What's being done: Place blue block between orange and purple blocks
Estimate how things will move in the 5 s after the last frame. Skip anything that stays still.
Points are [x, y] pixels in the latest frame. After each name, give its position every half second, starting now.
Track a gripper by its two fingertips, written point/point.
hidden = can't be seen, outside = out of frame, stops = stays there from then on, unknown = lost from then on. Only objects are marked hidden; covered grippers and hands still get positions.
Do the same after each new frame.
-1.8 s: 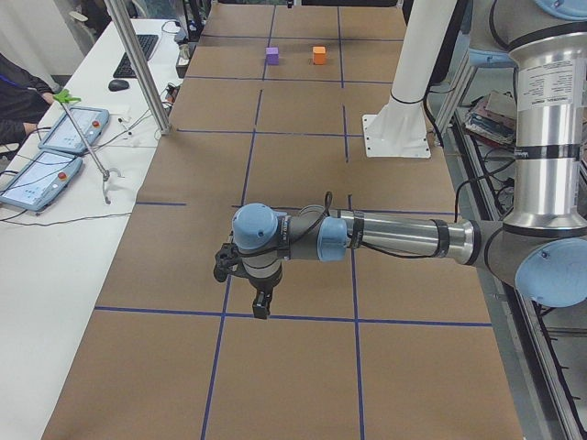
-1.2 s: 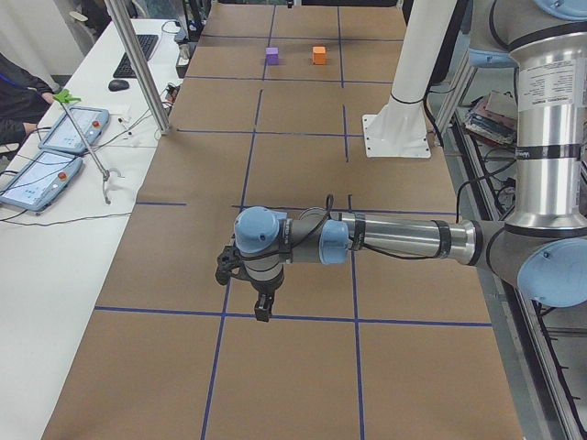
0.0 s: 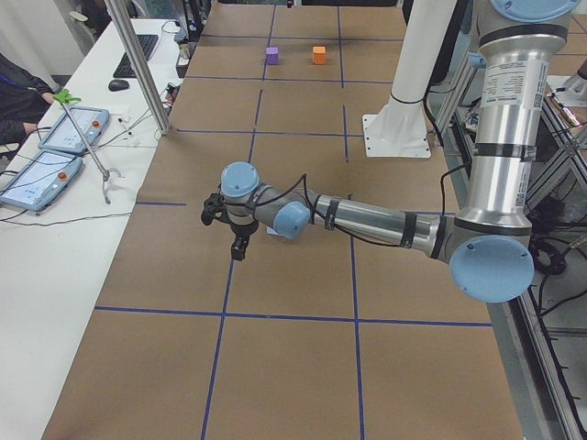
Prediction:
light blue block: [277, 223] [277, 223] [277, 223] [277, 215] [277, 186] [276, 158] [283, 138] [288, 128] stops
robot's left gripper: [241, 259]/[251, 233] [261, 230]/[265, 208] [271, 230]/[275, 210] [274, 233]/[278, 214] [267, 208]/[270, 197] [273, 163]/[275, 153] [286, 136]/[286, 128] [287, 137]/[287, 123] [276, 134]/[278, 119] [246, 179]/[255, 161] [240, 260]/[252, 234]

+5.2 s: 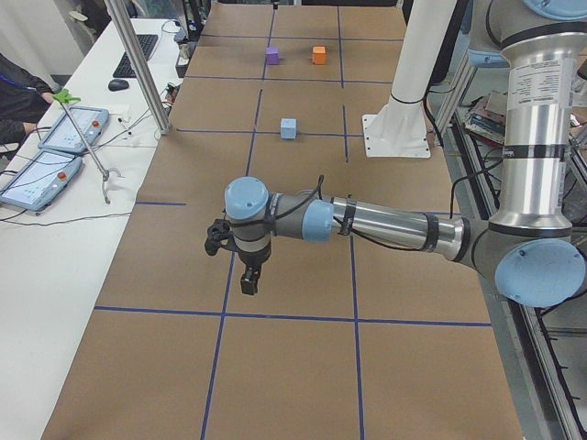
light blue block: [288, 128] [288, 128] [288, 128] [288, 128] [288, 128] [286, 127] [285, 119] [282, 90] [282, 68] [289, 61] [295, 56]
robot's left gripper: [252, 289]/[262, 259] [268, 304]/[276, 272] stops
robot's right gripper: [278, 13]/[275, 7] [273, 37]/[270, 31] [276, 85]/[275, 76] [278, 122]/[279, 110] [286, 133]/[287, 120] [288, 137]/[289, 125] [283, 131]/[284, 123] [277, 98]/[278, 92] [285, 69]/[285, 63] [295, 58]/[295, 53] [295, 57]/[296, 49]

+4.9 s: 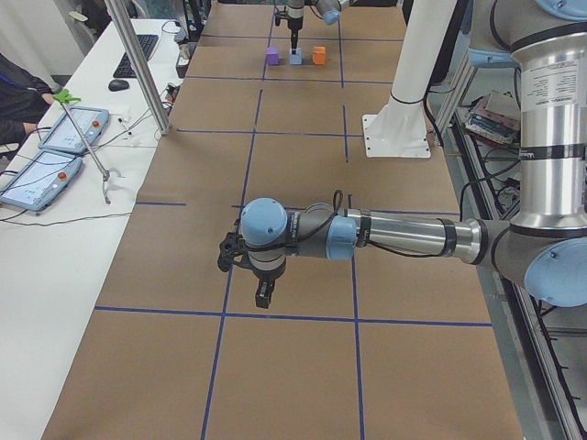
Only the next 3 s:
robot's left gripper: [267, 301]/[275, 269] [267, 300]/[275, 268] [266, 300]/[275, 268] [265, 298]/[274, 266] [269, 306]/[277, 273] [274, 319]/[282, 287] [274, 320]/[282, 287]
robot's right gripper: [295, 57]/[296, 49] [291, 50]/[291, 41] [290, 20]/[289, 11] [296, 3]/outside stops

